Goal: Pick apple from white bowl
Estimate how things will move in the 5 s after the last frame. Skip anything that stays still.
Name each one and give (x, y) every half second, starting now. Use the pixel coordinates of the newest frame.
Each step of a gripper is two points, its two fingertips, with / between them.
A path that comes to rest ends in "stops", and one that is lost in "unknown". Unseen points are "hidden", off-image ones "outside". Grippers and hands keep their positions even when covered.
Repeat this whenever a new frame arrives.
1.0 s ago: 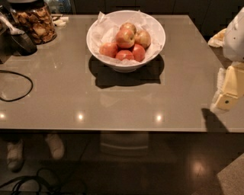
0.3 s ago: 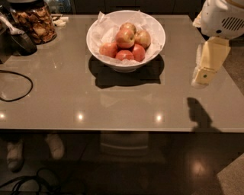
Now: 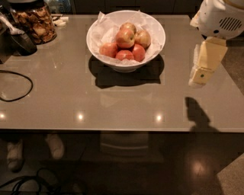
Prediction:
robot gripper: (195, 86)/(193, 78) (171, 66)/(169, 58) (154, 53)/(153, 45) (144, 47)/(144, 39) (128, 36)/(130, 27) (119, 28)/(123, 18) (117, 26)/(122, 16) (117, 27)/(122, 16) (119, 30)/(124, 19) (120, 36)/(125, 24) (120, 40)/(125, 27)

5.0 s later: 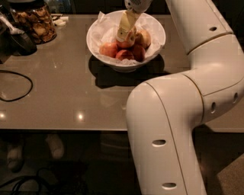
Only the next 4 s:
red-yellow apple: (125, 38) (125, 38) (125, 38) (125, 38) (125, 38) (125, 38) (125, 32) (124, 23) (124, 14)
robot gripper: (120, 40)/(125, 27) (120, 44)/(124, 31) (120, 48)/(124, 34) (120, 49)/(125, 36) (121, 49)/(125, 37) (122, 49)/(126, 38) (122, 43)/(126, 33) (122, 35)/(126, 25) (122, 27)/(126, 18)

